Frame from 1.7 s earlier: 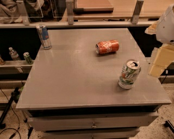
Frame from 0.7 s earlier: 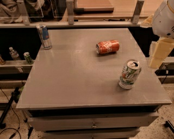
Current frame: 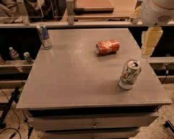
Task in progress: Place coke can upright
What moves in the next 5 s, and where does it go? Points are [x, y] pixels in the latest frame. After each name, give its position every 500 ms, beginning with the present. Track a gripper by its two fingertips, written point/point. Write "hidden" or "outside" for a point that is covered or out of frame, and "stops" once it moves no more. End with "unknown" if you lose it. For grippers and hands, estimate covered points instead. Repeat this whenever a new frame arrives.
robot gripper: [145, 57]/[130, 17] [138, 52]/[122, 13] [129, 52]/[111, 17] [122, 54]/[108, 23] [115, 56]/[106, 28] [112, 57]/[106, 30] [110, 58]/[105, 31] [109, 59]/[105, 32] [110, 60]/[101, 33] [111, 60]/[99, 35] [108, 57]/[100, 39]

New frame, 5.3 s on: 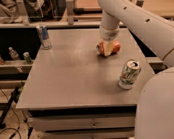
red coke can: [108, 48] [109, 45] [110, 41] [109, 37] [109, 35] [110, 37] [111, 40] [112, 42] [112, 43] stops
robot gripper: [107, 56]/[101, 41] [107, 53]/[102, 38] [107, 48]/[103, 34] [105, 43]/[103, 30] [105, 40]/[103, 28] [105, 42]/[104, 30] [106, 44]/[106, 32] [107, 44]/[107, 33] stops

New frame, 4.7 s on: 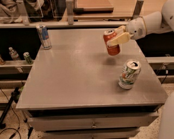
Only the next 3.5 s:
red coke can: [112, 42] [110, 43] [109, 44] [108, 45] [107, 45] [106, 45] [107, 46] [108, 47]
robot gripper: [108, 44]/[109, 33] [107, 45]/[108, 34] [105, 46]/[107, 34] [104, 47]/[106, 35] [103, 47]/[105, 35] [102, 47]/[104, 36] [104, 51]/[106, 34] [107, 54]/[108, 32]

